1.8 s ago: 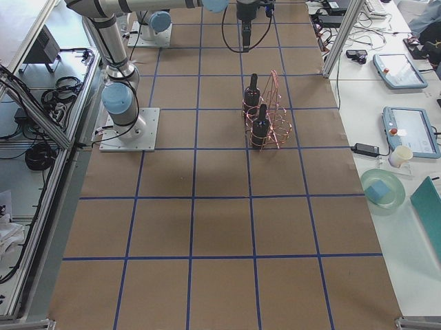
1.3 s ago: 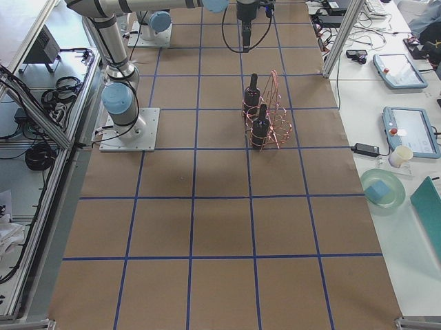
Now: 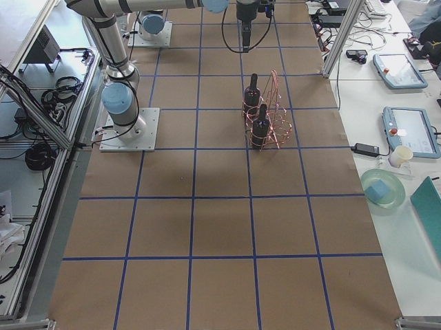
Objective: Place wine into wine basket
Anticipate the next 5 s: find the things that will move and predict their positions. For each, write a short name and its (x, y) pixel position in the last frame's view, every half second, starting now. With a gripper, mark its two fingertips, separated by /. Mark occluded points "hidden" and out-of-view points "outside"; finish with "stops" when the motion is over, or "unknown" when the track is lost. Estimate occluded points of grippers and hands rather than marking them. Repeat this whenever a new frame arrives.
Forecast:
dark wine bottle: hidden hidden hidden (235, 29) (232, 31) (229, 32) (226, 33) stops
robot's left gripper: outside outside (244, 6)/(244, 9) (235, 14)/(234, 17) (231, 17)/(231, 20) (229, 18)/(228, 21) (227, 18)/(226, 22) (227, 19)/(226, 22) (227, 11)/(226, 20) outside outside
robot's right gripper: (246, 39)/(245, 53) (246, 39)/(246, 53) (246, 39)/(246, 53) (246, 39)/(246, 53) (246, 39)/(246, 53) (246, 40)/(246, 53) (246, 39)/(246, 53) (248, 37)/(248, 51) (247, 33)/(246, 46) (246, 26)/(244, 39) (242, 14)/(239, 26)

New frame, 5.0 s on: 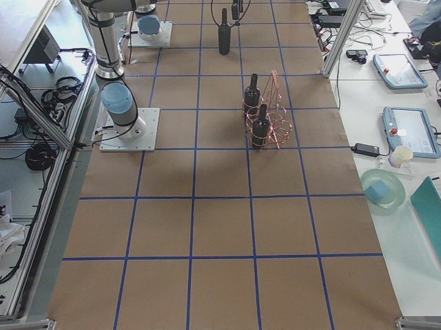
dark wine bottle: (224, 34) (224, 34) (224, 34) (224, 34) (224, 34) (224, 34) (224, 34) (224, 33) (223, 33) (220, 38) (217, 43)
robot's right gripper: (242, 14)/(239, 26) (228, 2)/(224, 14) (220, 1)/(216, 13) (221, 6)/(217, 17) (223, 8)/(219, 19) (225, 11)/(222, 22) (226, 14)/(224, 21) (225, 16)/(224, 20) (225, 14)/(224, 18) (225, 12)/(224, 16) (222, 23)/(222, 27)

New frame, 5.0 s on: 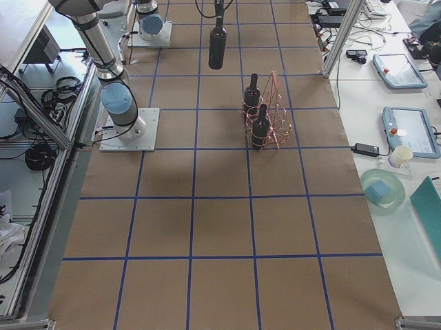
dark wine bottle: (217, 43) (222, 61) (227, 77) (240, 82) (253, 87) (261, 89) (263, 91) (261, 94) stops
robot's right gripper: (222, 23)/(222, 27) (223, 38)/(225, 43) (231, 54)/(233, 59) (248, 61)/(250, 67) (259, 66)/(261, 71) (266, 67)/(269, 72) (266, 70)/(269, 75) (264, 73)/(267, 79) (264, 74)/(267, 79) (265, 76)/(268, 81) (267, 78)/(270, 83)

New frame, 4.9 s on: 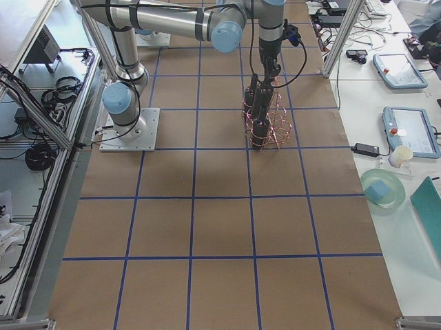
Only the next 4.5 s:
dark wine bottle: (262, 96) (259, 100) (258, 106) (257, 112) stops
robot's right gripper: (267, 77)/(270, 82) (265, 81)/(268, 86) (263, 87)/(266, 92) (262, 93)/(264, 98) (260, 97)/(263, 102) (262, 89)/(267, 102) (259, 55)/(262, 70) (244, 33)/(243, 46) (244, 37)/(243, 51) (243, 38)/(243, 51)

